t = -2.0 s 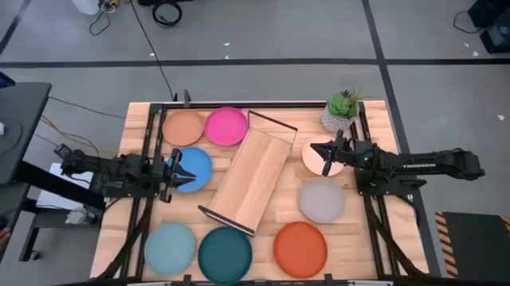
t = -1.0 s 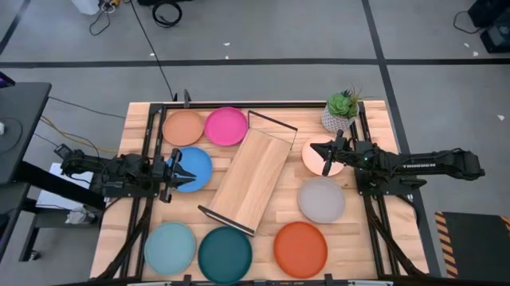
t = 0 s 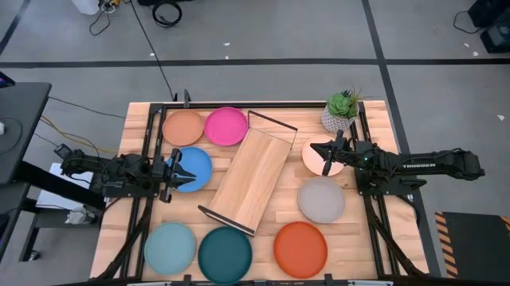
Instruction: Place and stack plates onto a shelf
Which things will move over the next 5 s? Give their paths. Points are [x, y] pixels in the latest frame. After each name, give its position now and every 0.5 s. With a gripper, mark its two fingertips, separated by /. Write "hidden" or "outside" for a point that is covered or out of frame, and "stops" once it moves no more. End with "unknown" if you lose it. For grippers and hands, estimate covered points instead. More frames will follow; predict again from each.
robot's left gripper: [196, 177]/[195, 180] [190, 172]/[190, 175] [189, 171]/[188, 174] [189, 171]/[188, 174] [191, 166]/[191, 168] [192, 160]/[191, 163] stops
robot's right gripper: [310, 144]/[310, 144] [310, 143]/[310, 143] [307, 143]/[307, 142] [299, 159]/[299, 158] [303, 177]/[303, 174] [304, 191]/[303, 181] [308, 201]/[306, 191] [306, 204]/[303, 194] [300, 193]/[296, 187] [321, 211]/[319, 205] [333, 223]/[332, 216]

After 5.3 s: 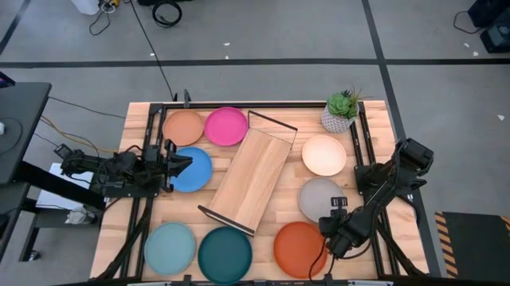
gray plate: [322, 200] [326, 200] [319, 194] [289, 179] [266, 166] [261, 157] [259, 151] [261, 151] stops
robot's right gripper: [335, 225]/[334, 218] [336, 222]/[336, 221] [330, 218]/[330, 217] [302, 199]/[302, 198] [277, 180]/[276, 180] [271, 171]/[271, 170] [279, 167]/[278, 166] [285, 164]/[282, 158] [303, 169]/[302, 161] [314, 171]/[316, 164] [321, 173]/[322, 169]

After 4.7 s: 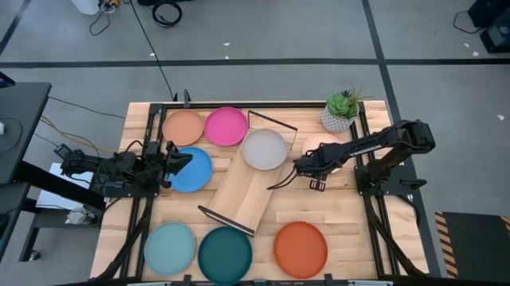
cream plate: [324, 153] [327, 155] [304, 157] [289, 155] [274, 152] [262, 150] stops
robot's left gripper: [192, 156]/[192, 158] [192, 156]/[192, 158] [192, 156]/[192, 158] [192, 156]/[192, 158] [192, 156]/[192, 158] [194, 158]/[194, 160] [194, 158]/[194, 160] [194, 158]/[194, 160] [193, 156]/[193, 158] [199, 147]/[200, 148] [207, 163]/[208, 165]
robot's right gripper: [318, 172]/[320, 166] [321, 175]/[322, 175] [305, 181]/[305, 181] [280, 183]/[280, 183] [271, 170]/[270, 169] [271, 169]/[271, 167] [277, 175]/[277, 174] [288, 194]/[288, 192] [294, 198]/[293, 196] [292, 193]/[292, 191] [295, 194]/[295, 192]

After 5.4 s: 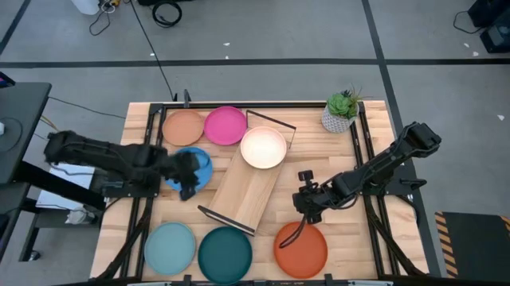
blue plate: [189, 169] [189, 169] [189, 169] [188, 169] [191, 175] [196, 185] [212, 166] [228, 147] [244, 129] [235, 161] [226, 193]
robot's left gripper: [197, 181]/[199, 185] [183, 201]/[183, 206] [181, 187]/[181, 196] [179, 184]/[179, 191] [181, 195]/[181, 195] [187, 210]/[187, 210] [202, 206]/[202, 207] [223, 181]/[222, 182] [225, 148]/[224, 149] [220, 183]/[220, 184] [213, 206]/[212, 207]
robot's right gripper: [295, 198]/[295, 196] [291, 204]/[291, 202] [290, 205]/[289, 203] [289, 205]/[288, 203] [289, 206]/[289, 204] [290, 204]/[290, 202] [289, 199]/[289, 197] [284, 191]/[284, 186] [286, 178]/[287, 172] [287, 177]/[288, 171] [285, 185]/[285, 178]

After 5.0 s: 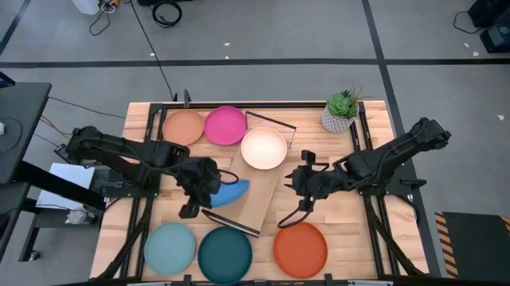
blue plate: [226, 193] [235, 192] [242, 191] [242, 190] [242, 190] [235, 199] [242, 206] [243, 201] [245, 197] [249, 195] [250, 195]
robot's left gripper: [213, 206]/[212, 207] [222, 205]/[221, 205] [224, 204]/[223, 205] [223, 204]/[223, 204] [226, 200]/[223, 203] [229, 195]/[226, 201] [219, 192]/[217, 196] [202, 189]/[201, 192] [199, 187]/[198, 190] [200, 174]/[200, 177] [201, 161]/[202, 163]
robot's right gripper: [285, 185]/[285, 178] [283, 183]/[283, 176] [281, 183]/[282, 176] [282, 186]/[282, 180] [283, 188]/[283, 181] [283, 191]/[283, 184] [270, 207]/[270, 201] [254, 218]/[253, 211] [252, 216]/[250, 210] [255, 204]/[254, 198] [264, 205]/[263, 199]

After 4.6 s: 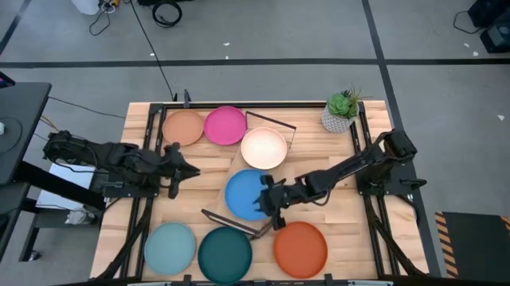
small terracotta plate: [183, 128] [183, 128] [183, 128] [183, 128] [183, 128] [180, 131] [193, 138] [219, 147] [245, 148] [259, 149] [263, 149]
robot's left gripper: [200, 170]/[200, 173] [198, 157]/[199, 159] [189, 147]/[192, 149] [191, 138]/[196, 144] [190, 140]/[193, 145] [187, 149]/[188, 150] [194, 152]/[195, 152] [202, 169]/[202, 170] [229, 163]/[229, 163] [239, 162]/[238, 162] [242, 157]/[241, 158]
robot's right gripper: [255, 210]/[253, 204] [269, 203]/[268, 196] [277, 204]/[276, 198] [274, 205]/[274, 198] [274, 205]/[273, 198] [274, 206]/[273, 199] [274, 206]/[273, 199] [281, 201]/[280, 194] stops

